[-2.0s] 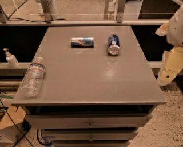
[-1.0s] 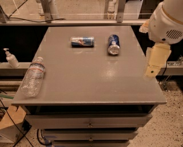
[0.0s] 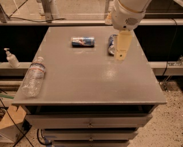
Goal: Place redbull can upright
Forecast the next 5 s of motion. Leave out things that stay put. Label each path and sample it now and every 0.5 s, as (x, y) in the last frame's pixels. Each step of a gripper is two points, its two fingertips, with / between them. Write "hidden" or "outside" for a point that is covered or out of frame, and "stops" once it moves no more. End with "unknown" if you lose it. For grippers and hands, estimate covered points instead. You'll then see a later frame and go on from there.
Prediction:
Red Bull can: (82, 42) (82, 42) (82, 42) (82, 42) (82, 42) (82, 42) (82, 42) (83, 42) (84, 43) (85, 43) (88, 40)
robot gripper: (119, 61)/(106, 23) (116, 59)/(104, 21) (112, 56)/(101, 20) (104, 54)/(94, 21) (95, 53)/(87, 23) (88, 52)/(80, 25) (85, 54)/(77, 29) (83, 55)/(76, 33) (81, 57)/(76, 36) (79, 52)/(76, 39) (81, 47)/(79, 36)

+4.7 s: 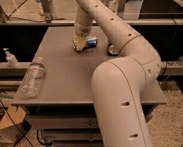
Red Bull can: (85, 43) (89, 39) (93, 33) (93, 28) (91, 26) (89, 30) (88, 34) (86, 38) (84, 42) (83, 45) (83, 46)
robot gripper: (79, 50)/(77, 39) (82, 45)/(80, 34) (84, 39)/(83, 26) (83, 34)/(83, 19) (81, 30)/(81, 15) (80, 32)/(81, 19) (80, 34)/(81, 22) (78, 36)/(80, 26) (77, 38)/(79, 29) (76, 40)/(79, 32) (76, 41)/(79, 33)

